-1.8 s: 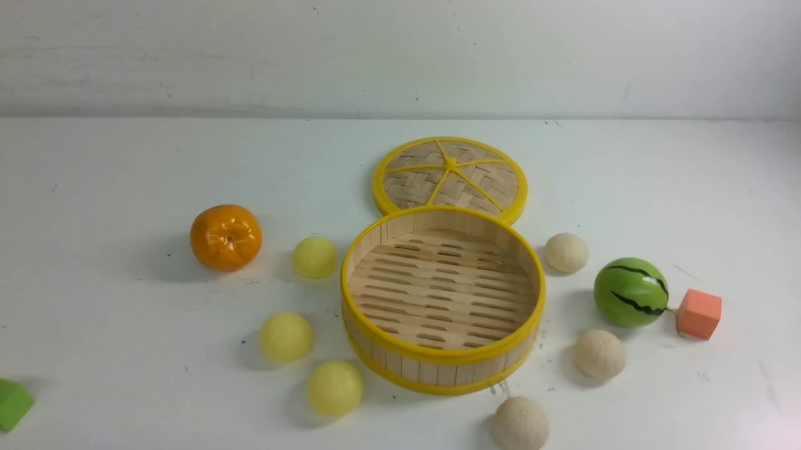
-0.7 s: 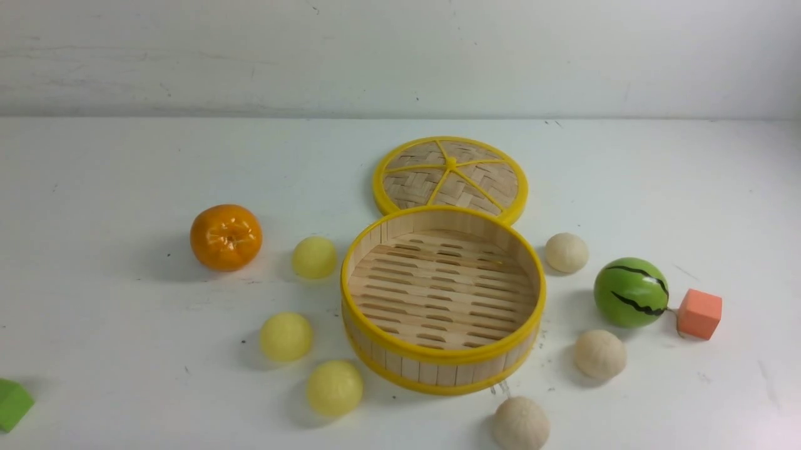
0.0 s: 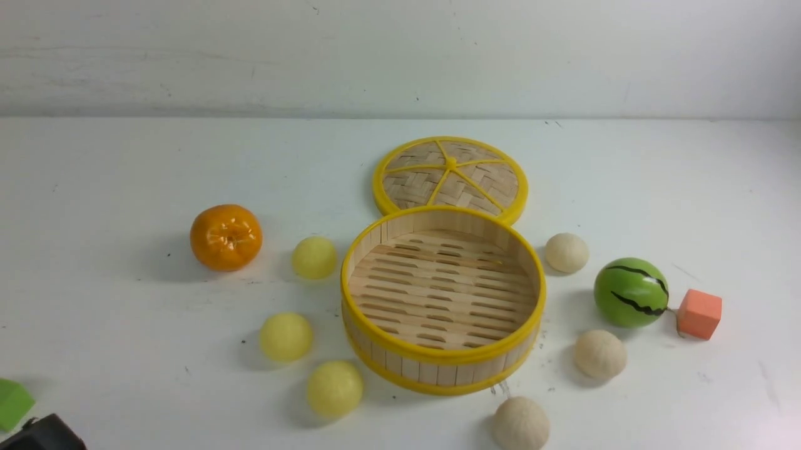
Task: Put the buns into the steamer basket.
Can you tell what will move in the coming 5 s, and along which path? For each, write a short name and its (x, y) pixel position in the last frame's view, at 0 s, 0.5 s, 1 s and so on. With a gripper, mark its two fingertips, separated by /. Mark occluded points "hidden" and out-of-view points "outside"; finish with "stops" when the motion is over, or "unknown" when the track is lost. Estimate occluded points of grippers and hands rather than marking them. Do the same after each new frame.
yellow bun: (287, 337) (287, 337) (287, 337) (287, 337) (287, 337) (295, 335) (337, 320) (379, 306) (397, 302) stops
robot's left gripper: (44, 437)/(48, 434) (173, 405)/(173, 405) (255, 348)/(255, 348) (288, 312)/(307, 319) (282, 312)/(305, 320) (280, 317)/(302, 325) (288, 310)/(288, 310) (389, 266)/(389, 266) (394, 288)/(407, 296) (325, 287)/(342, 293) (326, 385)/(339, 391)

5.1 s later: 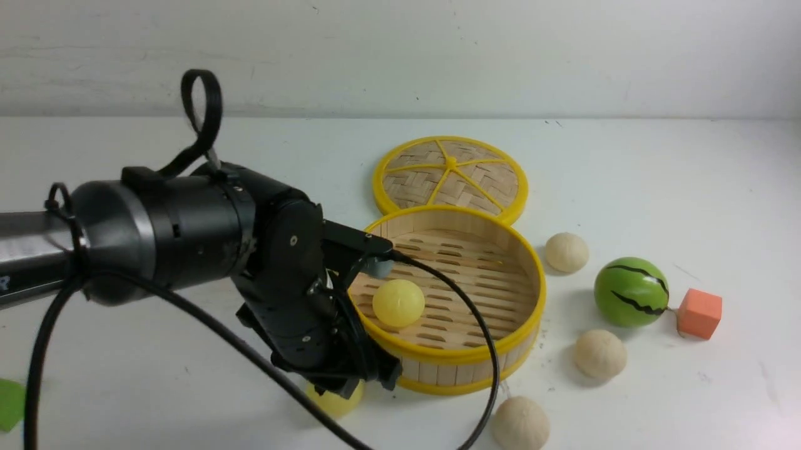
yellow bun: (334, 387) (334, 387) (336, 388) (334, 390) (410, 313) (440, 311) (447, 321) (452, 328) stops
robot's left gripper: (329, 379)/(350, 389) (316, 359)/(341, 371) (326, 368)/(349, 379) (336, 376)/(342, 379) (416, 276)/(416, 276) (451, 301)/(453, 302) (449, 297)/(449, 297) (455, 313)/(455, 313) (400, 232)/(434, 250) (316, 233)/(319, 234) (308, 237)/(329, 244)

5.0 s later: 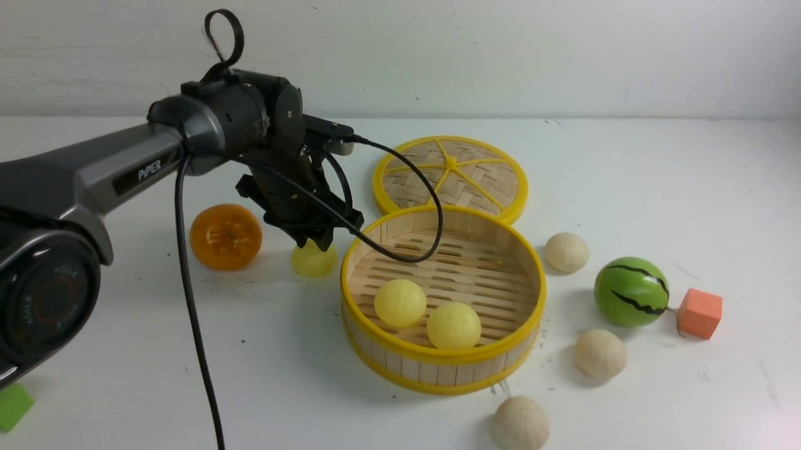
yellow bun: (314, 257) (314, 259) (378, 202) (384, 255) stops
robot's left gripper: (308, 237)/(329, 244) (314, 247)/(321, 249) (377, 187)/(377, 187) (390, 237)/(391, 238) (358, 185)/(396, 202) (247, 274)/(247, 274) (109, 441)/(109, 441) outside outside stops
robot's right gripper: outside outside outside outside outside outside outside outside (786, 424)/outside (585, 418)/(597, 413) (511, 412)/(538, 402)

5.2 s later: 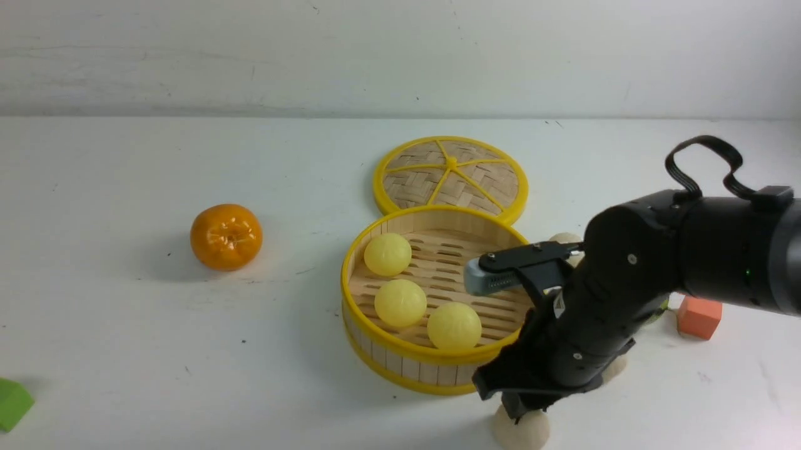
white bun: (521, 425) (522, 379) (521, 339) (513, 322) (506, 305) stops
robot's right gripper: (505, 409)/(532, 399) (519, 417)/(522, 416) (503, 281)/(506, 280) (502, 293)/(508, 292) (488, 261)/(539, 259) (609, 336)/(636, 334) (592, 337)/(619, 338) (594, 338)/(610, 338) (609, 338)/(609, 338) (617, 312)/(621, 312) (590, 337)/(615, 336)

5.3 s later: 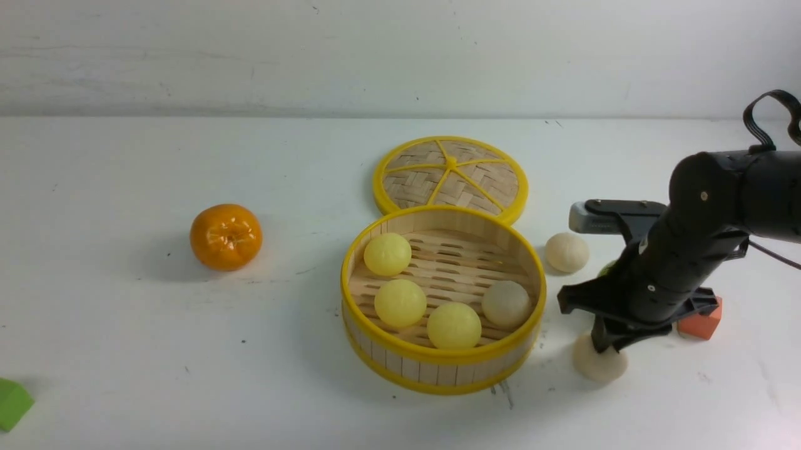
white bun: (601, 356) (544, 285) (499, 245) (487, 256) stops
white bun: (566, 252) (566, 252) (566, 252) (566, 252) (567, 252) (567, 252) (567, 254) (525, 247) (473, 238) (439, 267) (438, 279)
robot's right gripper: (593, 343)/(608, 343) (585, 270)/(587, 270) (492, 236)/(495, 237) (479, 230)/(518, 230) (566, 234)/(590, 234) (560, 231)/(581, 233) (555, 240)/(575, 241) (568, 239)/(569, 239) (485, 209)/(487, 209) (436, 249)/(438, 248) (425, 241)/(465, 238)

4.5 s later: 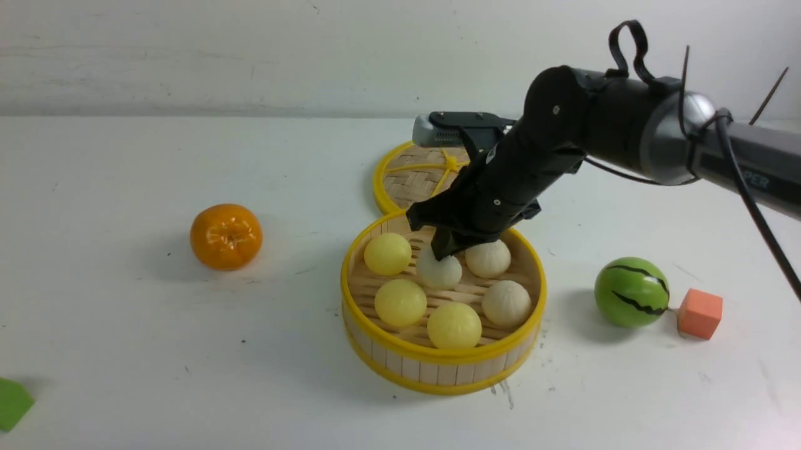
robot's right gripper: (436, 249)/(438, 248) (425, 241)/(465, 238) (640, 248)/(645, 248) outside outside outside stops

